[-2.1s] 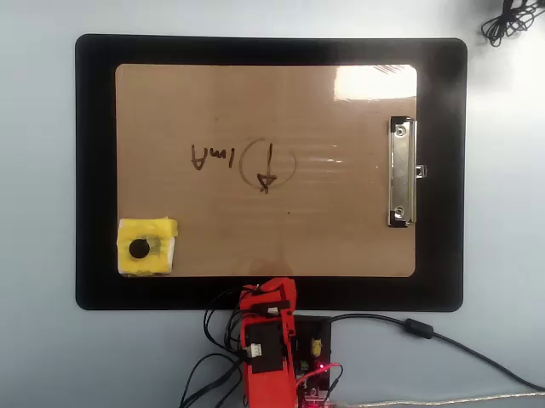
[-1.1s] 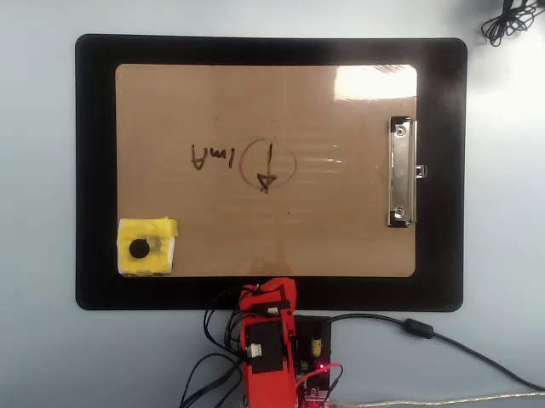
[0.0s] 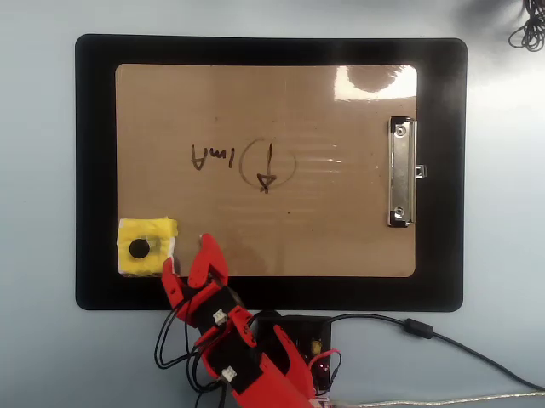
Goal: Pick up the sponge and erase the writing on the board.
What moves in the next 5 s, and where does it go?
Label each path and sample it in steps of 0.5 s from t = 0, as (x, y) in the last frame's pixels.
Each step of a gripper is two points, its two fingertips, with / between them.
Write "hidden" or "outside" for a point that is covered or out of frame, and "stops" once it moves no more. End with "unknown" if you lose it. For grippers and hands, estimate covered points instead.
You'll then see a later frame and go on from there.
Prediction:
yellow sponge with black knob: (146, 247) (146, 247) (146, 247) (146, 247) (146, 247) (146, 247) (147, 247) (159, 240) (214, 209) (256, 179) (254, 154)
red robot gripper: (169, 259)/(205, 235) (115, 252)/(146, 224) (113, 241)/(141, 213) (121, 252)/(146, 224) (119, 252)/(143, 223) (121, 252)/(141, 225) (127, 250)/(141, 229) (140, 241)/(155, 222) (197, 203)/(219, 192) (240, 167)/(261, 162) (239, 133)/(256, 129)

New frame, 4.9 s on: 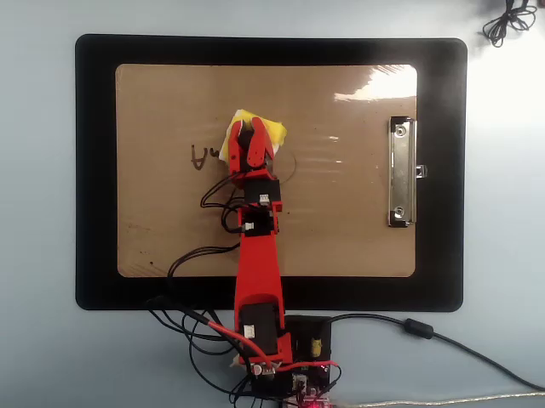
yellow sponge with black knob: (252, 143) (260, 198) (277, 186) (277, 146) (285, 164) (293, 182) (298, 186) (302, 185) (287, 175) (267, 161) (259, 162)
red robot gripper: (238, 122)/(255, 117) (244, 178)/(261, 173) (264, 165)/(282, 161) (267, 122)/(284, 120) (275, 140)/(293, 138) (284, 158)/(302, 157) (290, 162)/(308, 162) (296, 163)/(313, 164) (280, 153)/(297, 153) (258, 140)/(275, 139) (249, 141)/(266, 139)

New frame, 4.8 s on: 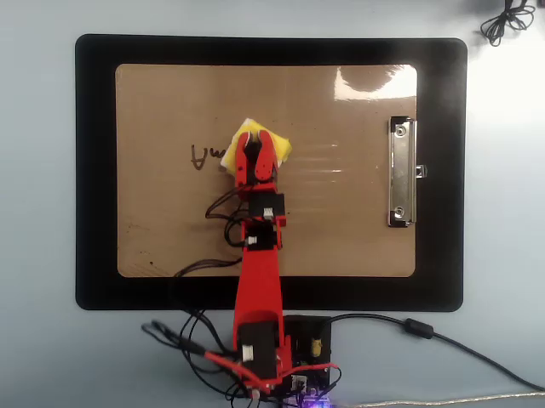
yellow sponge with black knob: (255, 153) (263, 175) (271, 196) (278, 218) (254, 213) (238, 193) (223, 169) (208, 146) (198, 144) (189, 149) (190, 160)
red robot gripper: (245, 133)/(262, 130) (254, 154)/(271, 152) (263, 175)/(280, 174) (272, 196)/(289, 196) (243, 192)/(260, 189) (224, 173)/(241, 169) (208, 149)/(225, 145) (191, 126)/(209, 121) (181, 125)/(197, 120) (171, 130)/(188, 124) (172, 141)/(189, 135)

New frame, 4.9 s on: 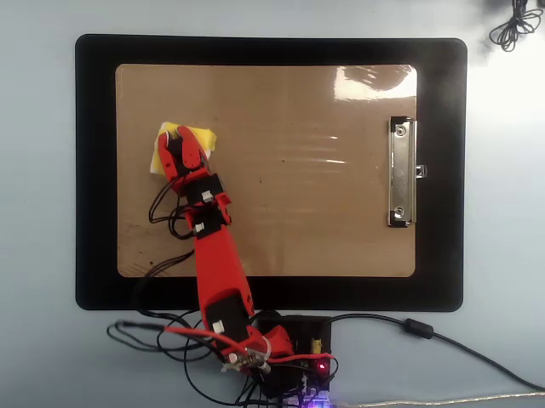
yellow sponge with black knob: (182, 152) (223, 192) (264, 231) (267, 224) (272, 198) (216, 218) (166, 234) (154, 234) stops
red robot gripper: (163, 133)/(180, 127) (207, 172)/(224, 167) (251, 211)/(268, 207) (257, 203)/(274, 201) (262, 176)/(279, 174) (201, 198)/(217, 193) (144, 218)/(160, 209) (129, 218)/(144, 208) (124, 218)/(142, 206) (112, 218)/(142, 201) (149, 210)/(188, 195)

